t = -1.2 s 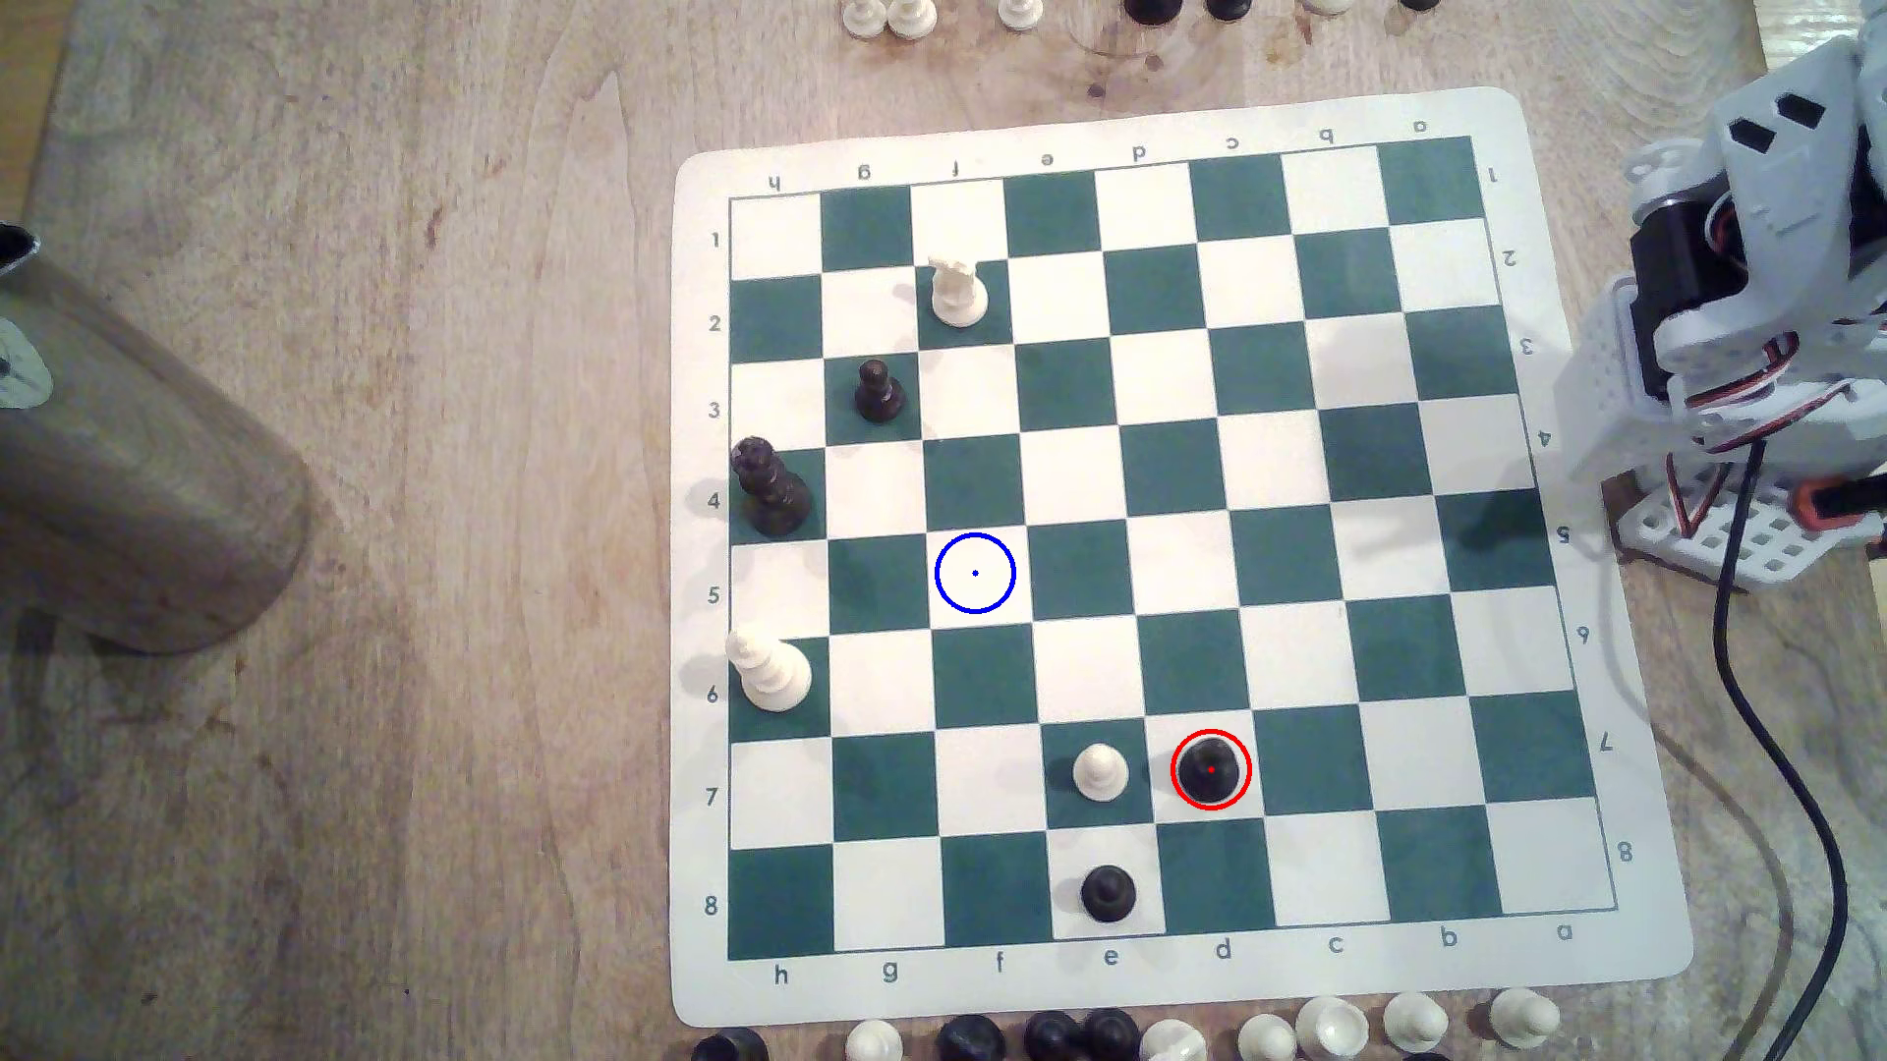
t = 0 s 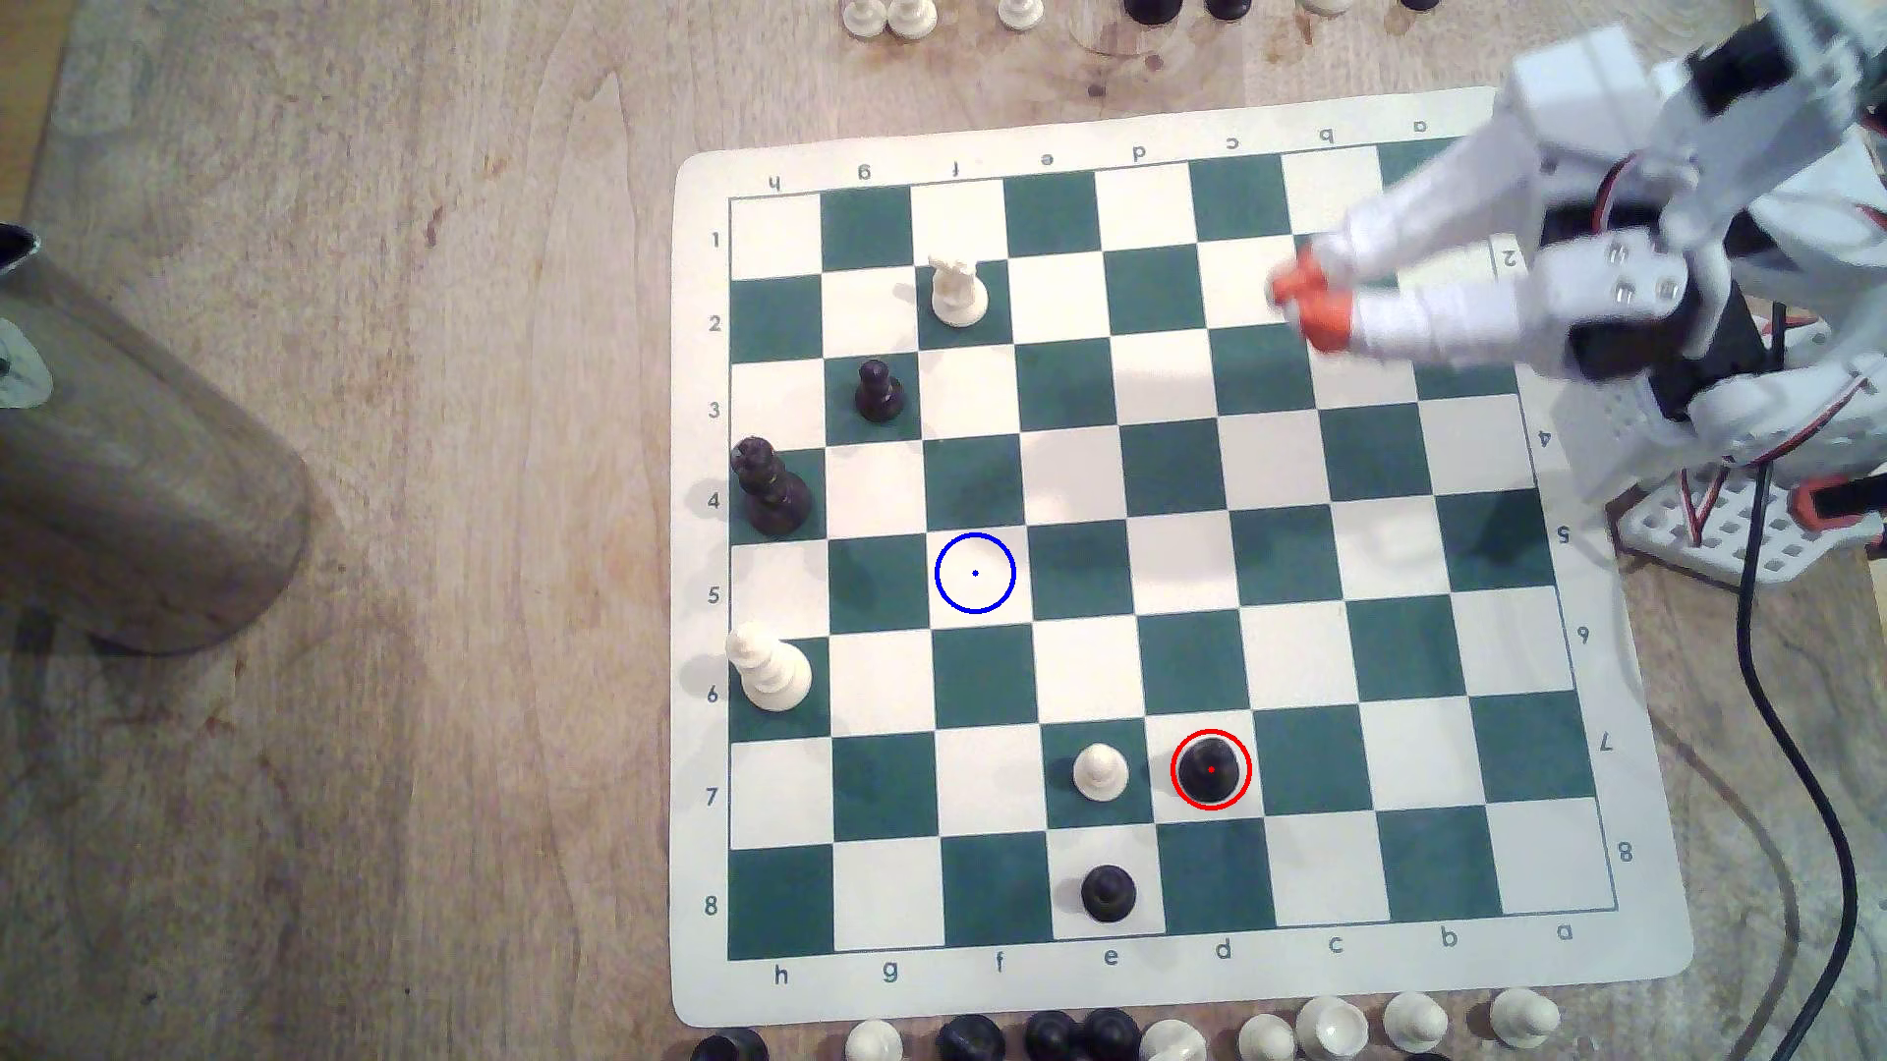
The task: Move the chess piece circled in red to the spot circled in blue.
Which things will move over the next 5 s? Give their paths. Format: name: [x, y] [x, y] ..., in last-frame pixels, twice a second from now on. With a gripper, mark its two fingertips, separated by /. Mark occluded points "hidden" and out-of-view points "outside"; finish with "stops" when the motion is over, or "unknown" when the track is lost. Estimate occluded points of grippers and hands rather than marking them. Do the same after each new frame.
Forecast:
black chess piece: [1209, 769] [1209, 769] [1209, 769] [1209, 769] [1209, 769] [1207, 771] [1206, 763] [1176, 743] [1105, 706] [1035, 637] [966, 568]
gripper: [1270, 334]/[1271, 335] [1263, 524]/[1316, 613] [1300, 627]/[1356, 696] [1265, 697]/[1313, 755] [1223, 742]/[1259, 787] [1194, 765]/[1227, 807] [1176, 760]/[1191, 780] [1164, 757]/[1172, 769] [1015, 669]/[1021, 683] [881, 552]/[884, 565] [897, 522]/[898, 535]

